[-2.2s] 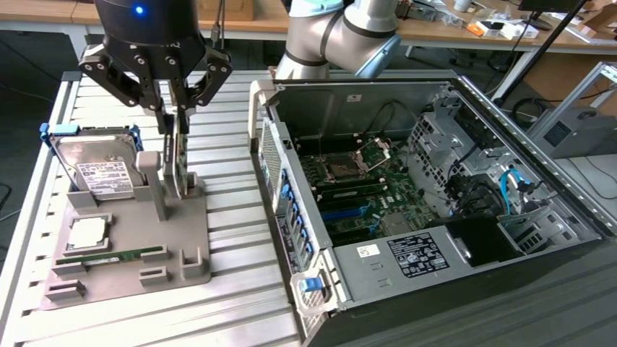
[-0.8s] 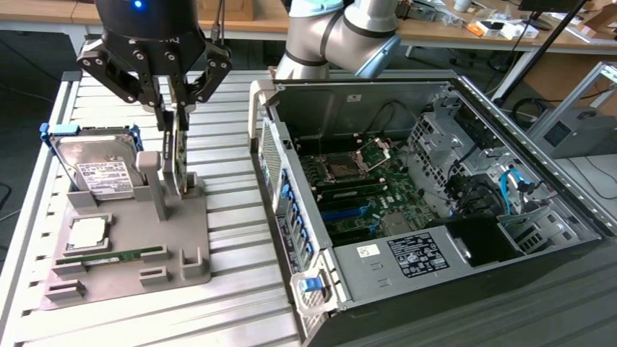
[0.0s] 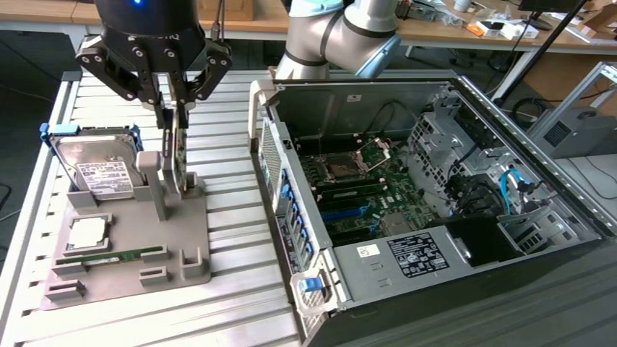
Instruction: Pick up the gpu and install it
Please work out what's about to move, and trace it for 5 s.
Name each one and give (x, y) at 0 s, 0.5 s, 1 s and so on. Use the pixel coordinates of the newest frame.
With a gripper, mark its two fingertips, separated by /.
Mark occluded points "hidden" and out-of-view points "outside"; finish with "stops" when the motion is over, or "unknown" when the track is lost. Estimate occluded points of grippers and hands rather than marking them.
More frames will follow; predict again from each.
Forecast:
graphics card: (174, 142) (173, 141) (173, 140) (173, 139) (173, 138) (173, 136) (172, 135) (172, 133) (172, 132) stops
gripper: (181, 122)/(165, 122) (180, 121)/(165, 121) (180, 120)/(164, 120) (180, 118)/(164, 119) (180, 117)/(164, 117) (180, 115)/(164, 116) (180, 114)/(163, 114) (179, 112)/(163, 112) (179, 111)/(163, 111) stops

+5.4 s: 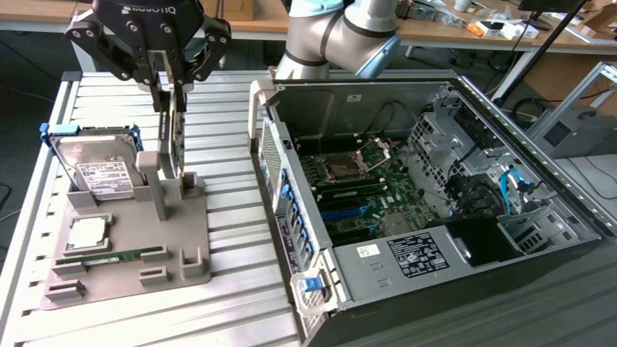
graphics card: (170, 127) (174, 127) (180, 126) (185, 126) (190, 126) (193, 125) (196, 125) (199, 124) (203, 124) (207, 124) (210, 123)
gripper: (178, 105)/(162, 105) (181, 105)/(164, 105) (187, 104)/(171, 104) (192, 104)/(176, 104) (196, 104)/(180, 104) (200, 104)/(184, 104) (203, 104)/(187, 104) (206, 103)/(190, 103) (209, 103)/(194, 103) (213, 103)/(197, 103) (216, 103)/(201, 103)

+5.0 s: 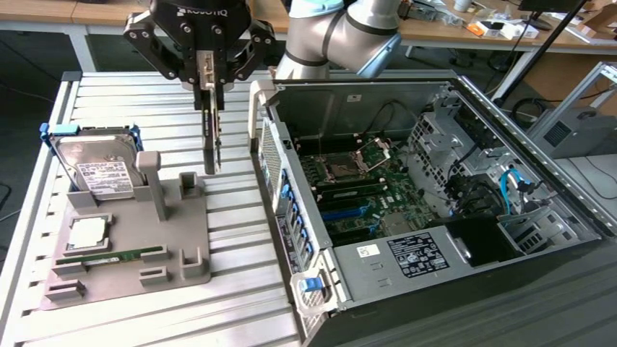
graphics card: (210, 123) (213, 123) (217, 123) (221, 123) (224, 122) (228, 122) (230, 122) (233, 121) (236, 121) (240, 121) (244, 121)
gripper: (216, 103)/(201, 103) (219, 103)/(204, 103) (222, 103)/(207, 103) (225, 103)/(210, 103) (228, 103)/(213, 103) (231, 103)/(216, 102) (234, 102)/(219, 102) (237, 102)/(222, 102) (240, 102)/(225, 102) (243, 102)/(228, 102) (246, 102)/(232, 102)

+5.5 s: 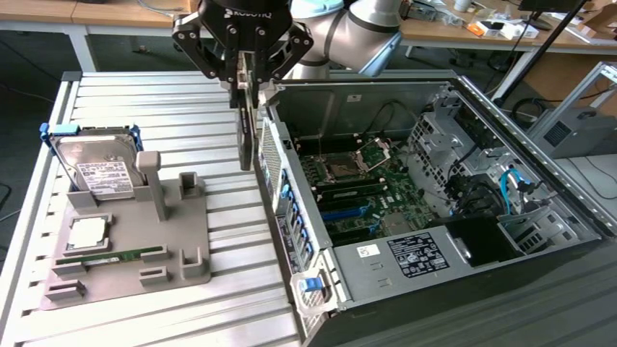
graphics card: (247, 120) (250, 120) (253, 120) (255, 120) (258, 120) (259, 120) (261, 120) (264, 120) (267, 120) stops
gripper: (250, 102)/(235, 102) (252, 102)/(238, 102) (254, 102)/(240, 102) (257, 102)/(242, 102) (258, 102)/(244, 102) (260, 102)/(246, 102) (262, 102)/(248, 102) (264, 102)/(250, 101) (268, 102)/(254, 101) stops

